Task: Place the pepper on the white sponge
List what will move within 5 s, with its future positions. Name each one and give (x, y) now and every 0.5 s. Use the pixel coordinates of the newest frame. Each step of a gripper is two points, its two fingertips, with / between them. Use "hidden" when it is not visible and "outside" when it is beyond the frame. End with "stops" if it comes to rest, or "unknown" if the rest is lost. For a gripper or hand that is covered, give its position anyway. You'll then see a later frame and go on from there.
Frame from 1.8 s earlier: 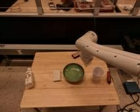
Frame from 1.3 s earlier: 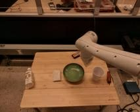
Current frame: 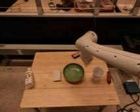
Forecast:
robot's right gripper: (86, 65)/(85, 64) (89, 65)/(87, 63) (101, 61)/(100, 60) (103, 60)/(101, 59) (116, 56)/(114, 54) (116, 56)/(114, 55) (119, 63)/(117, 62) (120, 63)/(118, 62) (117, 67)/(115, 66) (116, 76)/(114, 75) (115, 75)/(114, 75)

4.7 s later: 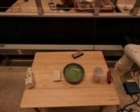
red chili pepper: (109, 77) (109, 77) (109, 77) (109, 77) (109, 77) (109, 77) (109, 77) (109, 77) (109, 78) (111, 76) (113, 72)
robot's right gripper: (116, 76)/(114, 75) (115, 76)/(113, 75) (118, 78)/(108, 73) (121, 78)/(106, 73) (118, 78)/(104, 73) (117, 78)/(104, 74) (117, 78)/(103, 74) (116, 78)/(104, 75) (112, 78)/(107, 77) (112, 78)/(108, 77) (115, 72)/(110, 70)

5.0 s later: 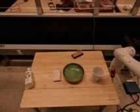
red chili pepper: (113, 72) (101, 58) (83, 55) (72, 61) (68, 66) (64, 74) (63, 68) (61, 70) (60, 71) (58, 71) (57, 73)
green bowl: (74, 73) (74, 73) (74, 73) (74, 73) (74, 73) (71, 74) (69, 74) stops
robot's right gripper: (115, 72)/(110, 70) (104, 57)/(99, 56) (83, 54)/(79, 54) (74, 60)/(70, 59) (70, 66)/(66, 64) (65, 72)/(61, 71) (65, 65)/(60, 65) (63, 66)/(58, 67) (61, 69)/(57, 70) (60, 70)/(55, 70) (58, 72)/(54, 72)

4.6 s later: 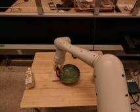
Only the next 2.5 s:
red chili pepper: (58, 71) (56, 74) (55, 76) (55, 76) stops
robot's right gripper: (59, 70)/(55, 70) (58, 72)/(53, 72) (56, 74)/(52, 74) (56, 73)/(52, 73) (56, 73)/(51, 74) (60, 73)/(46, 74)

